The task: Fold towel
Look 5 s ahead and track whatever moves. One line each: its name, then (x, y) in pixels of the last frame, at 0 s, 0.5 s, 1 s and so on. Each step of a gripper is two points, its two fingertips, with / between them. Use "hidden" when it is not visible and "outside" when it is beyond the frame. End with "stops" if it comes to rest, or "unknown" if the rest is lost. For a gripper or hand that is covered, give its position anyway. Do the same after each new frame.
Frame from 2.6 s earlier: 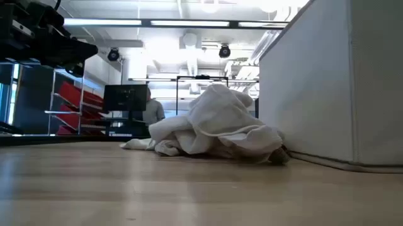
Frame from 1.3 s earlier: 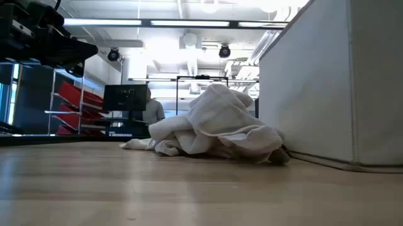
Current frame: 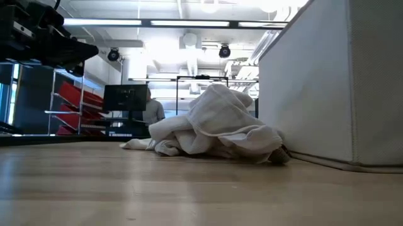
white checked towel: (213, 128) (213, 128) (213, 128) (213, 128) (213, 128) (213, 128) (213, 128) (213, 128) (192, 128) (171, 129) (140, 129)
beige fabric storage box: (349, 85) (354, 85) (358, 85) (356, 85) (355, 85) (353, 85) (353, 85) (349, 74) (283, 76) (217, 78) (205, 84)
left gripper: (98, 50)/(95, 49) outside outside outside outside (138, 11)/(109, 18) (140, 17)/(113, 20) (120, 30)/(100, 24) (101, 24)/(81, 19) (82, 19)/(62, 13) (82, 30)/(68, 18)
right gripper: outside outside outside outside outside (337, 35)/(353, 28) (327, 47)/(337, 44) outside outside (238, 50)/(244, 52) (234, 60)/(240, 62)

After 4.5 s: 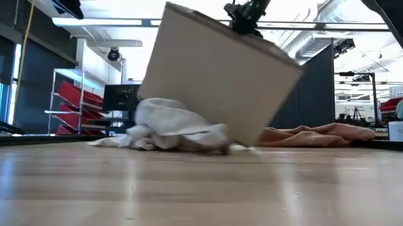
white checked towel: (171, 129) (140, 129) (108, 129) (63, 128) (38, 127) stops
beige fabric storage box: (217, 78) (205, 84) (194, 91) (176, 97) (176, 103) (186, 103) (189, 103) stops
left gripper: (82, 19)/(62, 13) (82, 30)/(68, 18) (82, 41)/(74, 23) (82, 46)/(77, 24) (81, 47)/(77, 24) (81, 47)/(77, 24) (81, 47)/(78, 25) (79, 46)/(78, 25) (78, 45)/(78, 25) (50, 80)/(51, 65) (22, 114)/(24, 104)
right gripper: (238, 50)/(244, 52) (234, 60)/(240, 62) (230, 70)/(235, 71) (223, 80)/(228, 81) (226, 87)/(231, 87) (233, 88)/(237, 88) (235, 77)/(241, 77) (236, 53)/(244, 53) (237, 30)/(247, 30) outside outside

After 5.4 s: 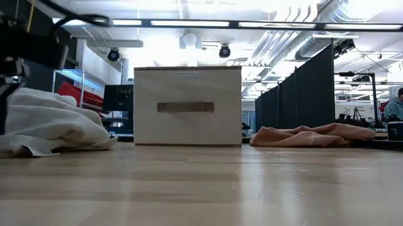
white checked towel: (40, 127) (92, 113) (144, 100) (192, 116) (173, 129) (173, 130) (173, 130) (176, 124) (190, 78) (186, 58) (190, 60)
left gripper: (0, 142)/(3, 136) (75, 77)/(80, 74) (151, 13)/(158, 12) (167, 0)/(176, 0) (49, 30)/(64, 27) (59, 63)/(71, 60) (57, 62)/(69, 58) (65, 25)/(76, 23) outside outside outside
right gripper: outside outside outside outside (320, 42)/(326, 35) (334, 121)/(353, 114) (323, 149)/(332, 158) (316, 93)/(320, 95) outside outside outside

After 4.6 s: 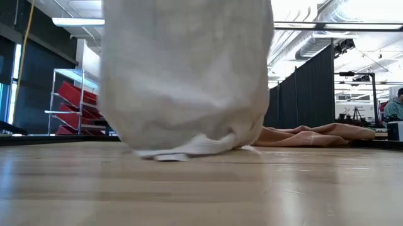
white checked towel: (186, 53) (191, 61) (197, 69) (199, 73) (190, 60) (183, 43) (168, 36) (191, 74) (173, 107) (172, 116) (184, 113)

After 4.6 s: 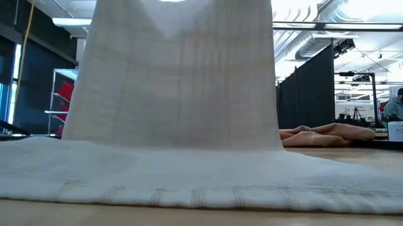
white checked towel: (173, 116) (187, 113) (200, 109) (204, 109) (175, 113) (164, 114) (182, 120) (192, 126) (192, 135) (191, 144) (189, 152)
left gripper: outside outside outside outside outside outside outside (86, 10)/(91, 8) (38, 29)/(46, 28) (9, 41)/(19, 41) outside

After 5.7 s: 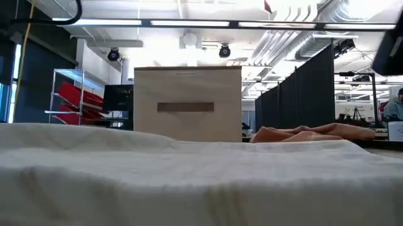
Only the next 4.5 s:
left gripper: outside (61, 99)/(71, 82) (68, 137)/(74, 132) (73, 129)/(77, 126) (95, 135)/(100, 132) (100, 145)/(106, 142) (84, 128)/(88, 125) (90, 121)/(94, 118) (56, 147)/(65, 144) (22, 153)/(33, 150)
right gripper: outside (319, 93)/(323, 95) (300, 149)/(303, 151) (327, 134)/(331, 136) (348, 141)/(354, 143) (356, 155)/(364, 156) (341, 143)/(348, 144) (326, 145)/(331, 147) (341, 159)/(352, 161) (387, 158)/(394, 160)

